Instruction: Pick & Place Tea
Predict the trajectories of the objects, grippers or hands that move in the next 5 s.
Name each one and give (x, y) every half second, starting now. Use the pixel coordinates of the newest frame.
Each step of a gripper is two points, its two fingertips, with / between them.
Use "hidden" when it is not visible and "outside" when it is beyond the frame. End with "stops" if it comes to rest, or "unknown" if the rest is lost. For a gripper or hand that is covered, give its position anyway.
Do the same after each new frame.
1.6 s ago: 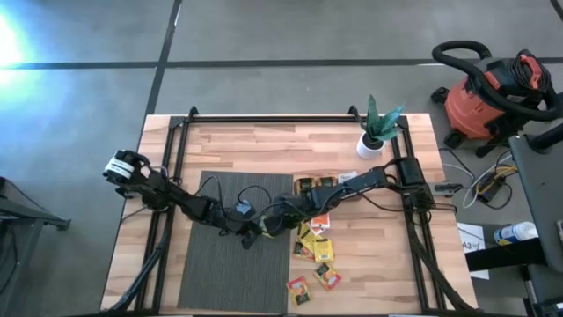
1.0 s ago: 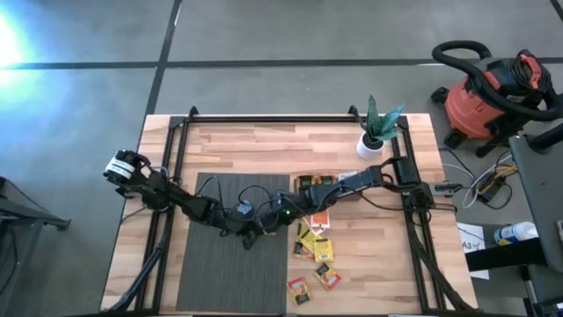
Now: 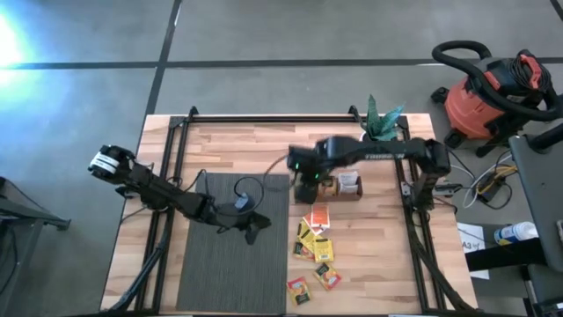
robot's right gripper: (305, 182)/(305, 182) (314, 180)/(314, 180) (314, 184)/(314, 184) (311, 187)/(311, 187) (304, 188)/(304, 186) (301, 188)/(300, 183) (291, 180)/(291, 180) (312, 189)/(312, 184) (311, 194)/(312, 186) (307, 191)/(307, 190) (308, 184)/(308, 184)

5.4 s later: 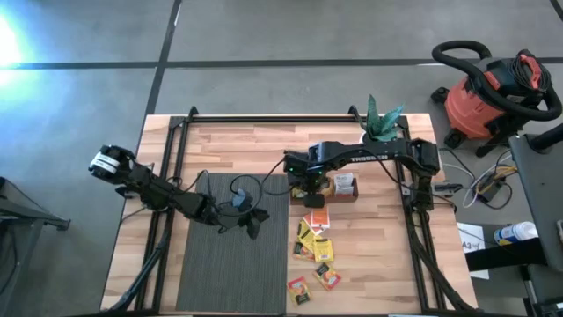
robot's left gripper: (268, 213)/(270, 216) (267, 214)/(270, 216) (268, 214)/(270, 216) (272, 214)/(274, 217) (293, 229)/(295, 232) (292, 225)/(295, 229) (289, 224)/(291, 228) stops
robot's right gripper: (306, 189)/(306, 189) (302, 188)/(302, 186) (300, 179)/(301, 173) (334, 228)/(338, 224) (333, 238)/(338, 236) (326, 235)/(329, 231) (325, 230)/(326, 224) (319, 234)/(320, 227) (319, 228)/(320, 222) (320, 219)/(321, 214) (319, 217)/(319, 217)

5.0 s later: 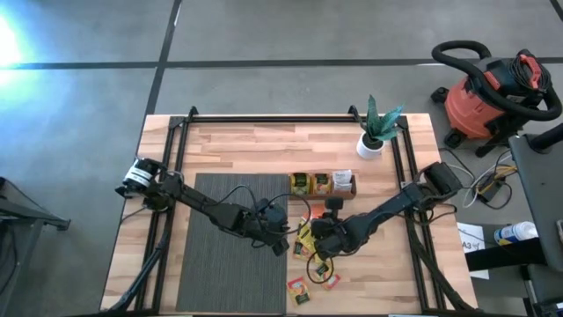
orange and white tea packet: (319, 215) (332, 201) (342, 180) (341, 182) (342, 180) (342, 180) (342, 180) (342, 180) hidden (341, 173) (342, 172)
robot's right gripper: (319, 217)/(319, 217) (332, 202)/(332, 202) (346, 185)/(346, 185) (344, 191)/(344, 191) (348, 164)/(348, 164) (360, 171)/(360, 171) (349, 186)/(349, 186) (342, 189)/(342, 189) (344, 176)/(344, 175) (343, 154)/(345, 150) (338, 213)/(339, 209)

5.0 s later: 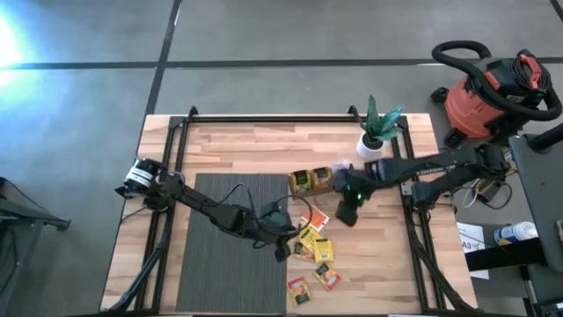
orange and white tea packet: (315, 219) (315, 219) (315, 218) (316, 208) (316, 198) (316, 189) (312, 186) (310, 184) (309, 184) (309, 187) (312, 191)
robot's left gripper: (297, 229)/(298, 234) (309, 220)/(310, 225) (305, 214)/(306, 219) (305, 218)/(306, 222) (307, 213)/(308, 218) (308, 205)/(311, 210) (310, 199)/(312, 204) (308, 191)/(310, 195) (309, 189)/(309, 191) (306, 191)/(306, 191) (314, 206)/(314, 206)
robot's right gripper: (338, 213)/(339, 209) (329, 218)/(334, 217) (322, 223)/(329, 223) (317, 215)/(321, 214) (319, 209)/(319, 209) (319, 189)/(319, 190) (316, 186)/(316, 186) (314, 184)/(314, 184) (313, 185)/(313, 185) (319, 187)/(322, 186) (332, 208)/(332, 202)

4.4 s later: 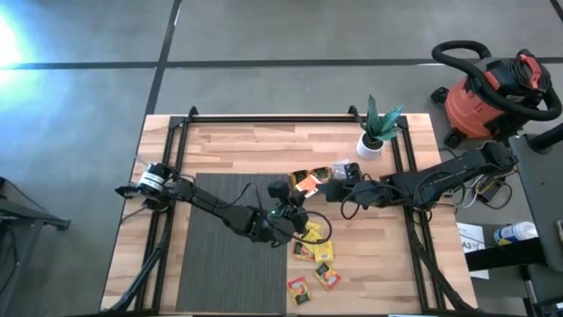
orange and white tea packet: (309, 186) (311, 190) (314, 195) (317, 199) (317, 199) (317, 199) (333, 183) hidden hidden hidden hidden
robot's left gripper: (307, 190)/(307, 190) (314, 207)/(314, 207) (319, 204)/(319, 204) (319, 205)/(319, 205) (320, 206)/(320, 206) (321, 207)/(321, 207) (314, 188)/(316, 194) (299, 201)/(302, 207) (279, 188)/(281, 194) (272, 180)/(275, 185) (272, 180)/(275, 184)
robot's right gripper: (316, 185)/(318, 185) (328, 210)/(329, 203) (331, 207)/(331, 201) (326, 212)/(325, 202) (326, 210)/(325, 200) (325, 206)/(325, 205) (339, 192)/(339, 192) (341, 176)/(341, 176) (344, 179)/(344, 179) (347, 177)/(347, 177) (345, 165)/(344, 160)

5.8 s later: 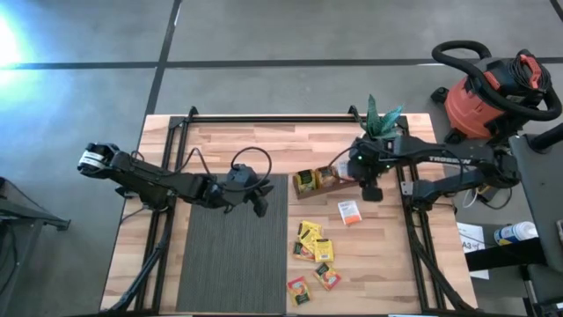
orange and white tea packet: (349, 212) (349, 212) (349, 212) (349, 213) (349, 213) (349, 212) (344, 207) (331, 190) (320, 178) (315, 186) (310, 194)
robot's left gripper: (270, 181)/(274, 186) (271, 189)/(275, 193) (301, 209)/(303, 215) (341, 223)/(343, 229) (341, 217)/(343, 223) (339, 213)/(341, 219) (331, 202)/(334, 207) (307, 178)/(310, 181) (308, 180)/(309, 183) (311, 185)/(311, 188) (308, 198)/(308, 198)
robot's right gripper: (355, 183)/(354, 177) (358, 216)/(359, 211) (351, 211)/(356, 208) (354, 210)/(359, 208) (350, 212)/(354, 211) (349, 212)/(351, 211) (346, 204)/(346, 204) (342, 174)/(342, 174) (322, 183)/(322, 183) (317, 185)/(318, 185) (326, 203)/(327, 198)

